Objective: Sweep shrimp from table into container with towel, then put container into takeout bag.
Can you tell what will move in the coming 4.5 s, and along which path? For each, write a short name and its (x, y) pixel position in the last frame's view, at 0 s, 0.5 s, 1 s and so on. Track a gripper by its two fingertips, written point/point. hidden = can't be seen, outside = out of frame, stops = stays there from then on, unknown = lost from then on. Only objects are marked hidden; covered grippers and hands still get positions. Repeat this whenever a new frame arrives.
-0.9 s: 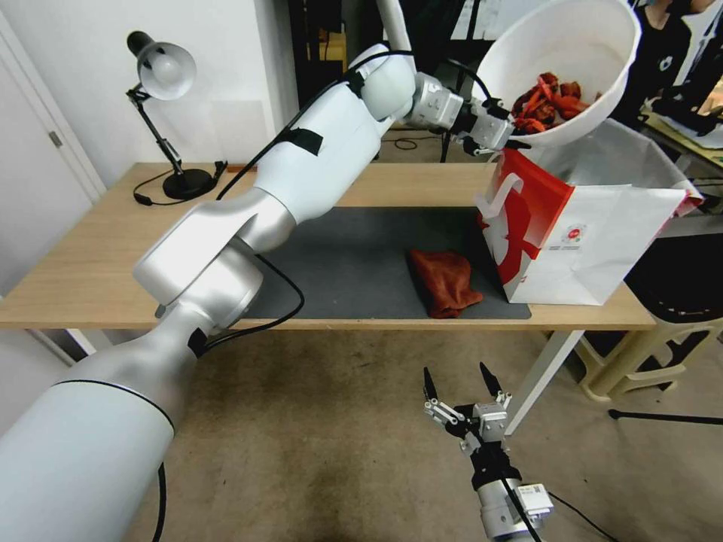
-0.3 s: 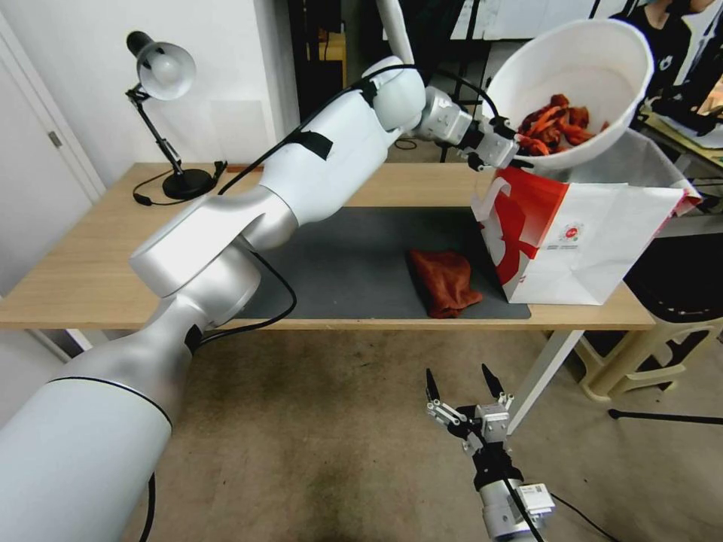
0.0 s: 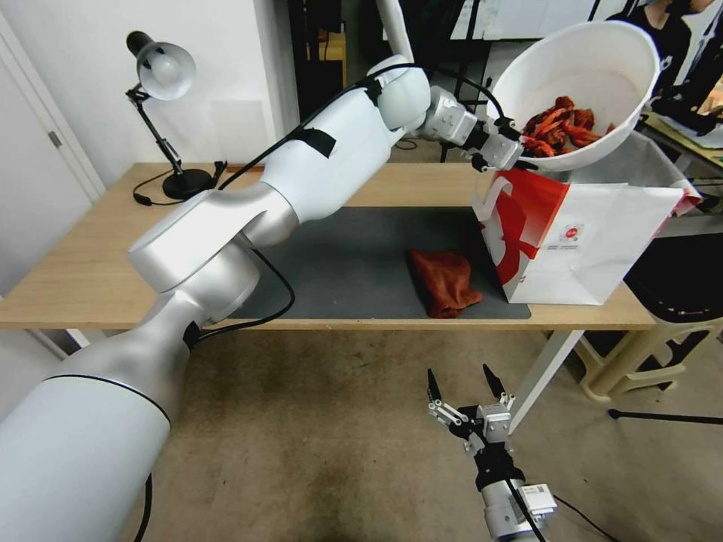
white round plastic container: (574, 96) (561, 112) (589, 198) stops
robot's left gripper: (535, 165)/(535, 166) (553, 138)/(537, 161) (566, 112)/(532, 167) (571, 96)/(540, 159) (511, 76)/(545, 120) (358, 188)/(406, 200) (247, 268)/(298, 277) (212, 324)/(266, 325) stops
robot's right gripper: (484, 367)/(431, 371) (481, 364)/(429, 369) (480, 363)/(427, 368) (478, 363)/(426, 368) (477, 359)/(425, 365) (489, 350)/(435, 356) (505, 341)/(449, 345) stops

